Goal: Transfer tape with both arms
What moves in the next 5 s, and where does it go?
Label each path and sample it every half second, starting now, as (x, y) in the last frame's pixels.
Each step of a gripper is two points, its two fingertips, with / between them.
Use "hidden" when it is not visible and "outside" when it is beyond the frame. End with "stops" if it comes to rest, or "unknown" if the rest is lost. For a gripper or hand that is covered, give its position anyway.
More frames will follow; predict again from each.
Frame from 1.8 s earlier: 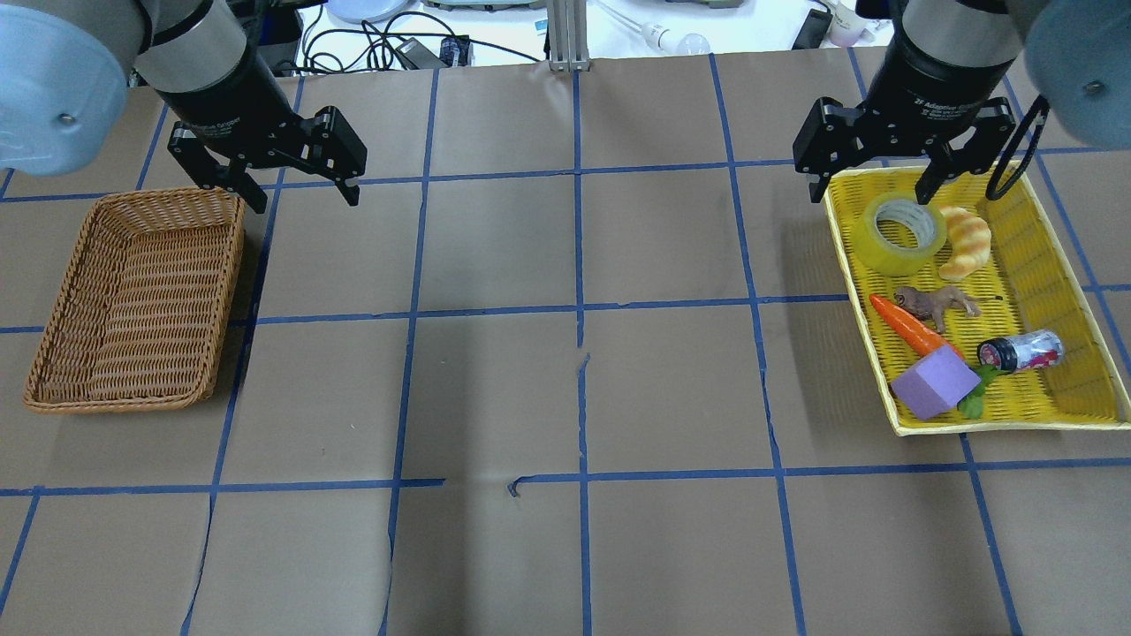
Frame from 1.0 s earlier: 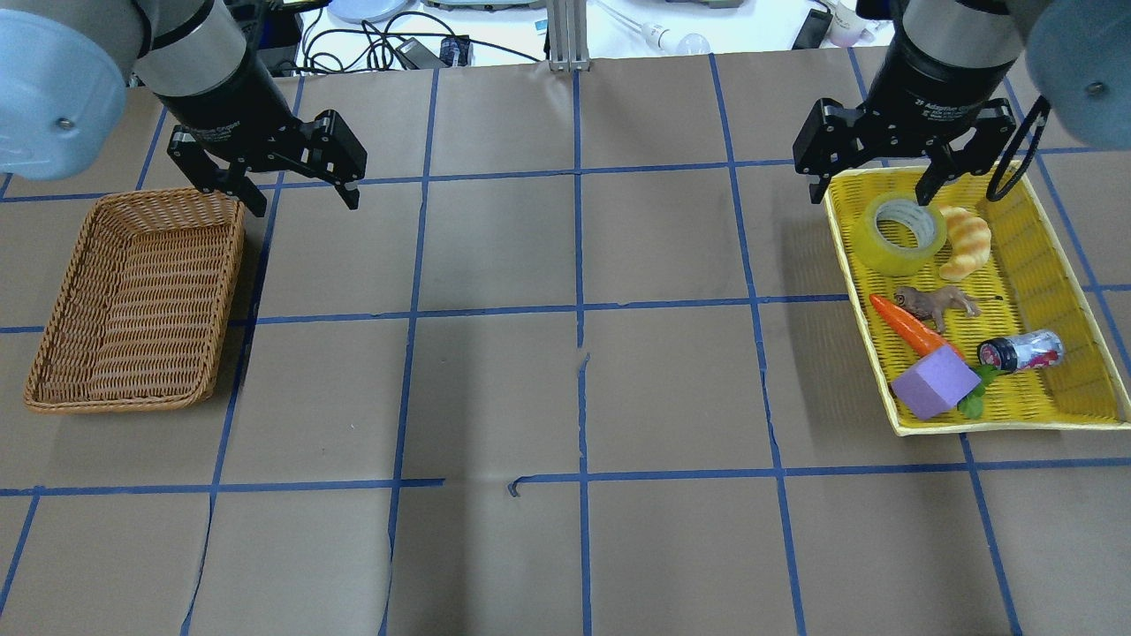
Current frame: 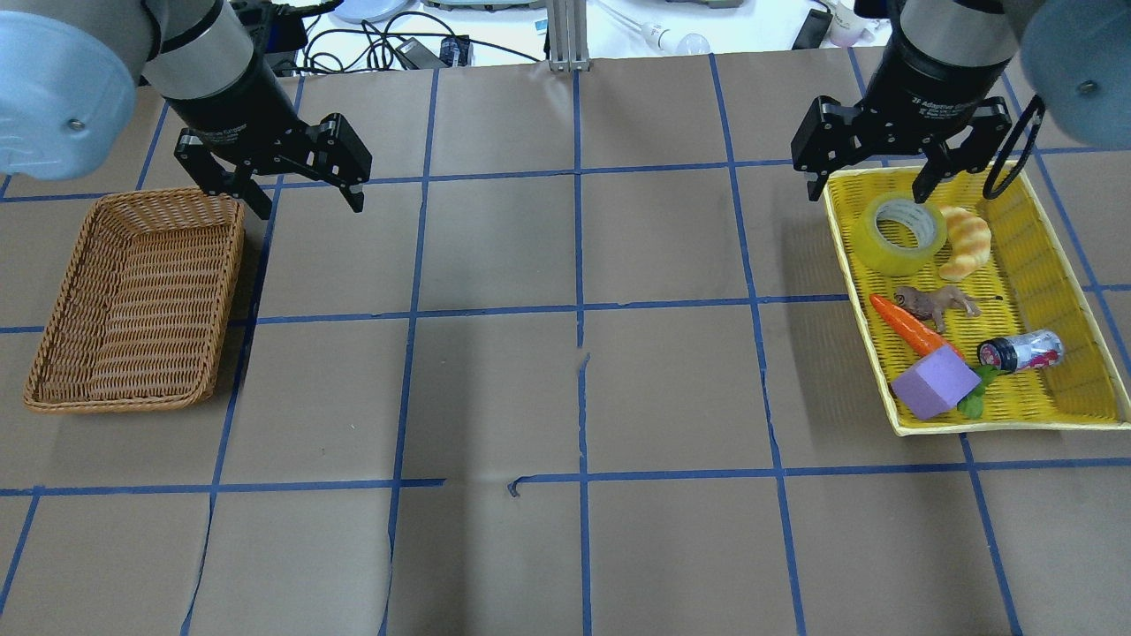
yellow tape roll: (901, 233) (901, 233) (901, 233) (901, 233) (901, 233) (901, 233) (901, 233) (901, 233) (911, 238) (933, 229) (935, 199)
robot's right gripper: (815, 194)/(912, 196) (815, 197)/(912, 199) (816, 196)/(912, 196) (860, 183)/(944, 167) (908, 190)/(969, 155) (899, 235)/(940, 191) (894, 262)/(929, 218) (889, 276)/(920, 235) (895, 272)/(911, 250) (910, 257)/(917, 247) (913, 222)/(924, 212)

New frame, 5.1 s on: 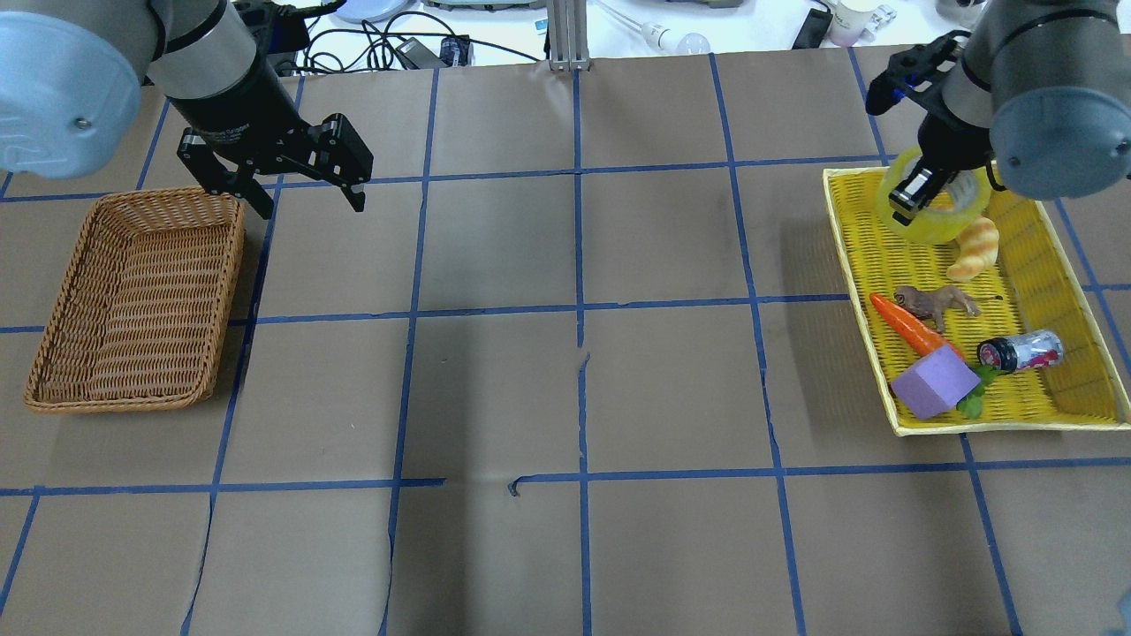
yellow tape roll: (933, 194) (775, 253) (630, 317) (561, 366) (534, 386) stops
robot's left gripper: (274, 212)/(358, 205) (275, 213)/(359, 206) (276, 215)/(359, 207) (276, 216)/(359, 208) (276, 217)/(360, 209) (277, 216)/(360, 209) (285, 228)/(368, 220) (369, 283)/(448, 279) (453, 360)/(521, 355) (471, 392)/(536, 390) (470, 393)/(531, 392)
robot's right gripper: (901, 219)/(912, 210) (727, 244)/(741, 237) (588, 315)/(604, 312) (519, 362)/(534, 361) (495, 387)/(510, 385) (472, 375)/(523, 368) (564, 291)/(635, 282) (721, 218)/(797, 215) (770, 205)/(856, 203) (777, 211)/(865, 209) (776, 218)/(864, 216)

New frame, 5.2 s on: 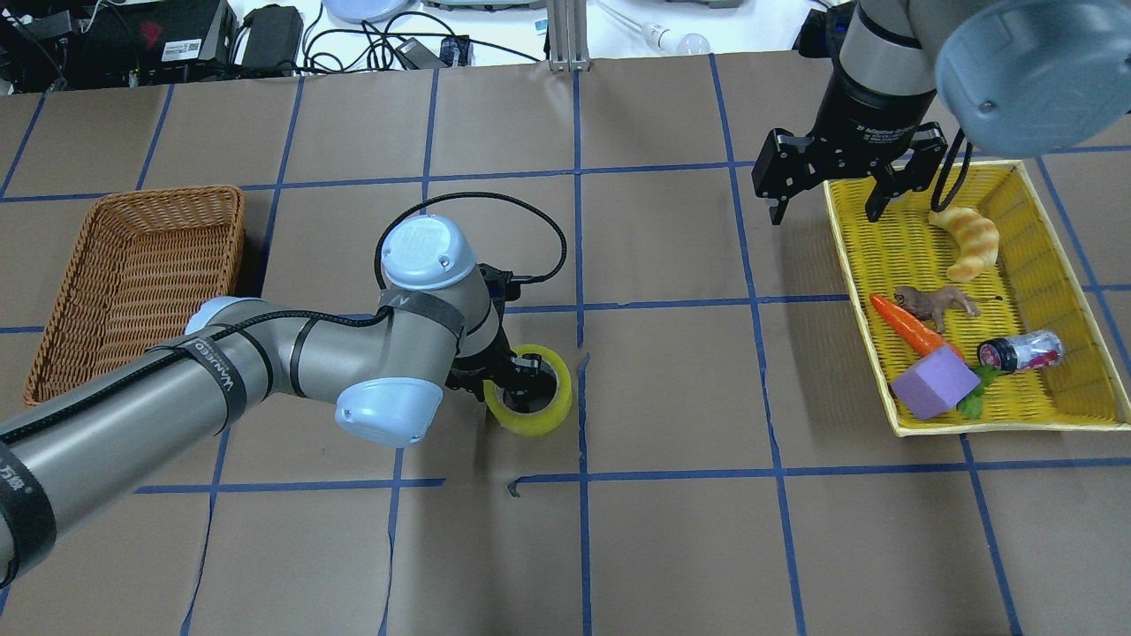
yellow tape roll: (528, 390) (501, 378) (398, 344) (267, 323) (137, 335) (115, 325) (132, 310) (143, 306) stops
robot's left gripper: (480, 394)/(522, 394) (465, 376)/(480, 376) (367, 341)/(382, 343) (229, 310)/(244, 314) (93, 333)/(107, 336) (80, 312)/(93, 317) (101, 292)/(117, 297) (76, 250)/(135, 265) (130, 215)/(196, 217) (225, 225)/(299, 213) (249, 251)/(335, 236)
robot's right gripper: (777, 218)/(866, 215) (779, 216)/(868, 213) (784, 214)/(873, 210) (784, 212)/(874, 209) (784, 213)/(873, 210) (783, 213)/(872, 210) (783, 214)/(872, 211) (781, 213)/(870, 210) (788, 200)/(879, 197) (792, 196)/(886, 193) (794, 211)/(888, 208)

